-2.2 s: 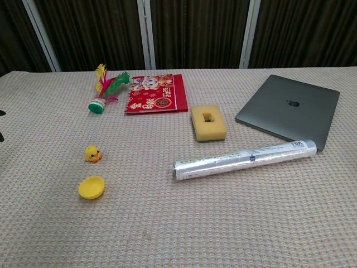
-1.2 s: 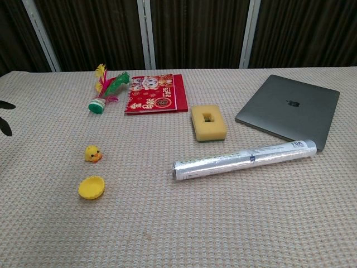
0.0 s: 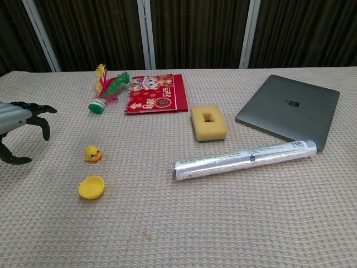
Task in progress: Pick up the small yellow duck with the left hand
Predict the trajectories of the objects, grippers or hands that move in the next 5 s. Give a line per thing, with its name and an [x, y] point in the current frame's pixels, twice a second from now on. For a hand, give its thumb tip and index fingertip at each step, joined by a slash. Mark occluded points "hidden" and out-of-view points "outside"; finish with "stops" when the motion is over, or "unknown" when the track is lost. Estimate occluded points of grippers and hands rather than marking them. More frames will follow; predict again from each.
left robot hand: [31, 160]/[47, 140] [56, 155]/[70, 139] [65, 158]/[77, 144] [68, 160]/[79, 147] [81, 162]/[94, 148] [84, 164]/[96, 149] [91, 166]/[104, 151] [95, 167]/[107, 154] [91, 163]/[102, 151] [92, 163]/[104, 150] [93, 164]/[106, 151]

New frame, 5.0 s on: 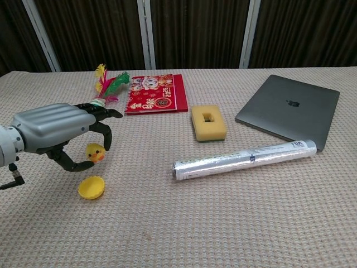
small yellow duck: [95, 152] [88, 164] [85, 176] [88, 179] [93, 181] [95, 183] [91, 182] [90, 184] stops
left robot hand: [93, 163]/[107, 150] [85, 176]/[100, 161] [83, 187]/[97, 172] [85, 190]/[99, 176] [91, 191]/[105, 177] [93, 194]/[107, 179] [89, 193]/[103, 178] [87, 195]/[103, 176] [82, 195]/[108, 162] [56, 182]/[84, 135] [3, 166]/[16, 115]

